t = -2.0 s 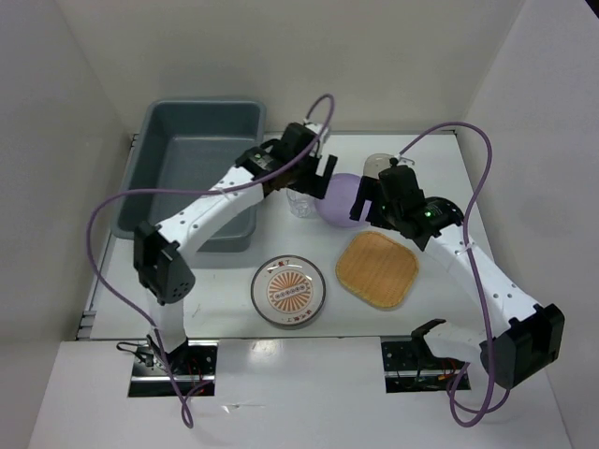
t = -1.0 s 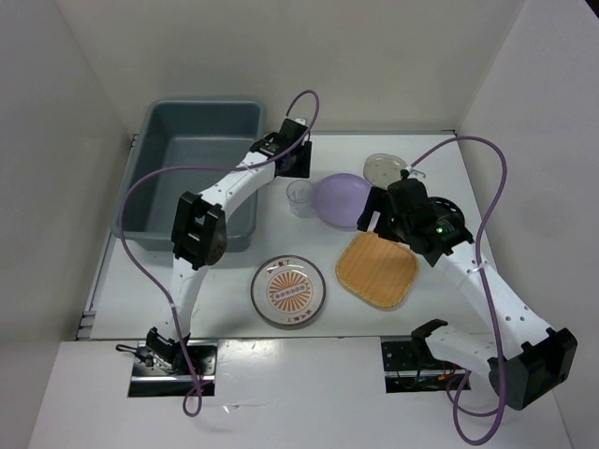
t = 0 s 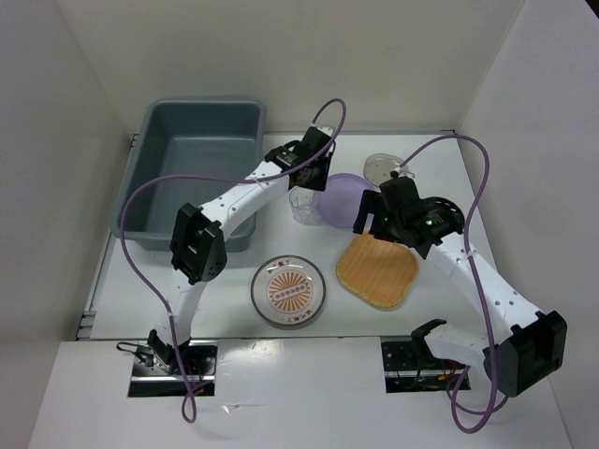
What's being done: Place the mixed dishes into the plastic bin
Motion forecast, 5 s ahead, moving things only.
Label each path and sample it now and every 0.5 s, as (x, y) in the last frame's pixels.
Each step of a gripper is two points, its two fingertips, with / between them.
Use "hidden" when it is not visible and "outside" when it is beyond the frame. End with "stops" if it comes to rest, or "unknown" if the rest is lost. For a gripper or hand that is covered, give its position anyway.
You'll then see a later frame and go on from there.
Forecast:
clear plastic cup: (304, 205) (304, 205) (301, 210) hidden (179, 167) (176, 206) (175, 208) hidden (175, 208) stops
robot's left gripper: (312, 184)/(322, 186) (311, 203)/(319, 205) (314, 209)/(314, 209) (323, 127)/(323, 127) (186, 150)/(186, 150) (186, 199)/(186, 199) (170, 175)/(189, 167) (264, 182)/(278, 181) (293, 235)/(307, 238) (316, 234)/(329, 237) (335, 254)/(347, 259)
robot's right gripper: (355, 226)/(386, 233) (355, 227)/(385, 234) (356, 227)/(386, 234) (353, 227)/(383, 234) (352, 227)/(382, 234) (351, 228)/(381, 235) (350, 231)/(380, 237) (353, 229)/(383, 236) (356, 229)/(385, 238) (364, 235)/(390, 245) (382, 225)/(407, 239)

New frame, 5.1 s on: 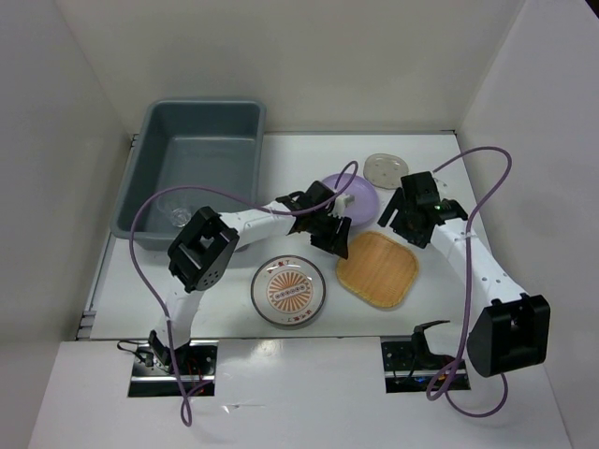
square wooden plate: (377, 269) (379, 270) (386, 275) (377, 253) (354, 190) (244, 136) (205, 150) (212, 165) (212, 171) stops
robot's left gripper: (335, 253)/(347, 257) (347, 259)/(355, 260) (356, 264)/(358, 265) (356, 266)/(356, 266) (332, 179)/(332, 179) (186, 124)/(186, 124) (190, 154)/(190, 154) (185, 176)/(189, 173) (172, 186)/(187, 175) (183, 103)/(207, 95) (233, 219)/(254, 209)
robot's right gripper: (384, 225)/(409, 239) (387, 226)/(412, 241) (388, 226)/(413, 241) (396, 219)/(420, 236) (421, 206)/(445, 230) (417, 206)/(440, 229) (417, 206)/(440, 229) (417, 206)/(441, 229) (416, 208)/(440, 231) stops

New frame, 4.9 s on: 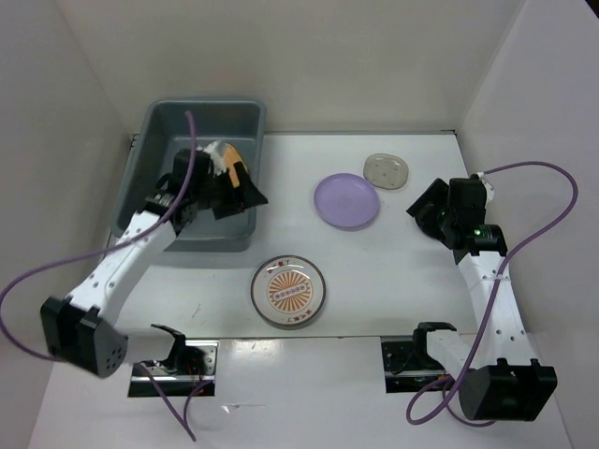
white plate with orange sunburst: (288, 291) (288, 291) (288, 291) (288, 291) (298, 284) (305, 277) (305, 277) (313, 271) (347, 239) (277, 148) (204, 137)
robot's left gripper: (245, 207)/(266, 199) (224, 269)/(242, 254) (237, 307)/(252, 289) (247, 310)/(259, 292) (264, 302)/(272, 291) (273, 294)/(273, 293) (275, 297)/(280, 292) (287, 288)/(287, 288) (317, 247)/(317, 247) (234, 150)/(234, 150) (183, 151)/(183, 151)
robot's right gripper: (412, 208)/(436, 230) (411, 208)/(436, 229) (405, 209)/(430, 230) (404, 210)/(429, 230) (399, 210)/(425, 229) (394, 211)/(421, 228) (394, 211)/(420, 228) (391, 211)/(418, 228) (401, 207)/(428, 225) (406, 205)/(433, 224) (409, 205)/(435, 225)

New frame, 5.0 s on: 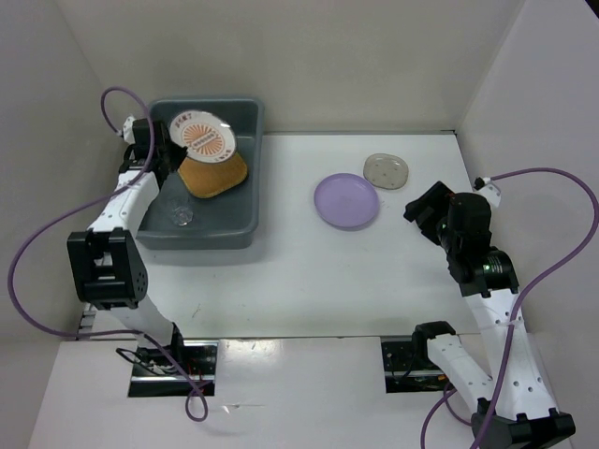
white plate with orange sunburst: (203, 137) (201, 144) (210, 154) (211, 158) (213, 163) stops
purple plate: (346, 200) (346, 200) (346, 200) (346, 200) (346, 200) (346, 200) (346, 200) (346, 200) (346, 200) (349, 204) (292, 170)
robot's left gripper: (183, 152)/(183, 152) (185, 157)/(185, 157) (192, 167)/(193, 166) (192, 170)/(193, 167) (192, 180)/(194, 176) (201, 131)/(214, 115) (308, 153)/(331, 152) (305, 196)/(328, 196) (311, 200)/(315, 200) (320, 199)/(320, 199) (257, 127)/(257, 127)

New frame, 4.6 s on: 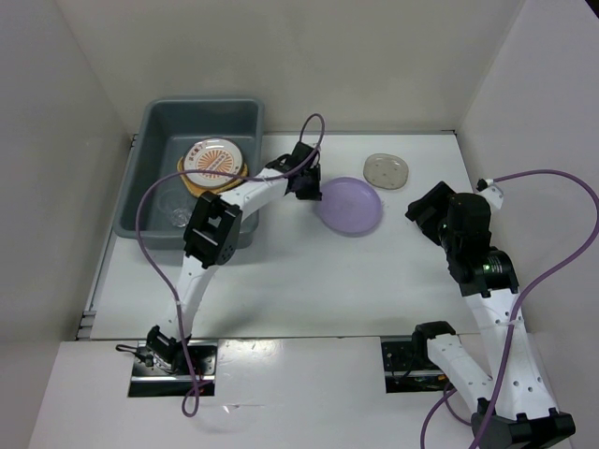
purple plate: (348, 206) (271, 157) (217, 131) (215, 153) (211, 161) stops
robot's left gripper: (319, 197)/(319, 197) (232, 113)/(232, 113) (178, 148)/(178, 148) (187, 164)/(188, 164) (173, 156)/(192, 144) (293, 152)/(315, 150) (313, 204)/(334, 204) (303, 220)/(324, 220) stops
robot's right gripper: (412, 204)/(438, 226) (411, 205)/(437, 226) (409, 205)/(435, 226) (410, 205)/(436, 226) (412, 205)/(437, 226) (423, 196)/(432, 205) (418, 174)/(418, 174) (410, 150)/(410, 150) (419, 146)/(419, 146) (414, 160)/(414, 160) (398, 169)/(398, 169)

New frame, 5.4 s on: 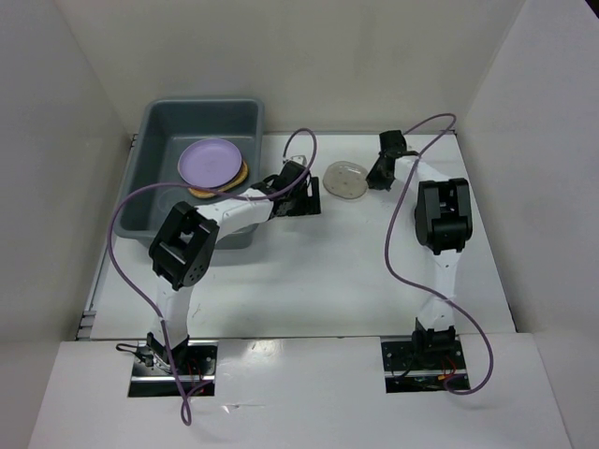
small translucent dish: (346, 180) (344, 180) (344, 180) (345, 178) (345, 167) (315, 131) (217, 112) (208, 168) (210, 165) stops
robot's left gripper: (295, 211)/(319, 209) (301, 181)/(321, 175) (311, 184)/(326, 177) (319, 182)/(323, 180) (327, 181)/(327, 181) (299, 122)/(299, 122) (166, 147)/(166, 147) (186, 180)/(186, 180) (178, 156)/(197, 139) (248, 133)/(272, 124) (302, 187)/(327, 185)
robot's right gripper: (371, 186)/(371, 186) (369, 192)/(376, 196) (383, 166)/(406, 179) (393, 174)/(417, 188) (395, 176)/(420, 190) (406, 168)/(434, 185) (410, 172)/(438, 189) (411, 173)/(440, 190) (412, 174)/(441, 191) (425, 197)/(448, 211) (447, 216)/(447, 216)

